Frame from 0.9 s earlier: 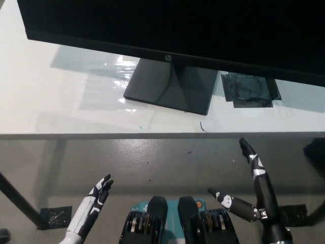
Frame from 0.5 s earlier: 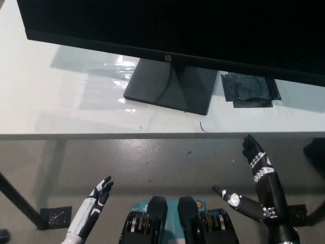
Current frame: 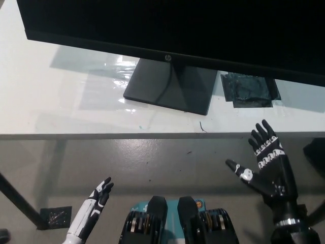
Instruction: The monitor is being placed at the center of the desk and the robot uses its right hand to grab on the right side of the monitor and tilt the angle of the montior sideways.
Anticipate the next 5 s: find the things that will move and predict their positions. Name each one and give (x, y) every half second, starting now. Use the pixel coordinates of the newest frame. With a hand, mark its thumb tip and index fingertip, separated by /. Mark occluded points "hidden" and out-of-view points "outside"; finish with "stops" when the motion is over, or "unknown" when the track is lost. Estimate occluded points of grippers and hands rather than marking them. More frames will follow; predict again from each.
black HP monitor: (178, 42) (178, 42) (178, 42) (178, 42) (178, 42) (177, 41) (176, 41) (174, 39) (173, 36) (172, 33) (172, 32)
right robot hand: (226, 162)/(264, 120) (237, 125)/(269, 106) (247, 104)/(256, 97) (248, 80)/(243, 79) (245, 64)/(238, 71) (241, 61)/(232, 70) (237, 59)/(228, 69) (237, 57)/(229, 67) (241, 50)/(238, 60) (244, 43)/(240, 57) (249, 39)/(245, 54)

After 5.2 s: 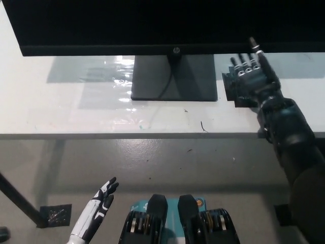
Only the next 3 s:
right robot hand: (251, 38)/(249, 53) (290, 79)/(281, 82) (320, 119)/(318, 109) (296, 161)/(308, 120) (243, 194)/(273, 142) (226, 200)/(254, 159) (221, 198)/(248, 156)

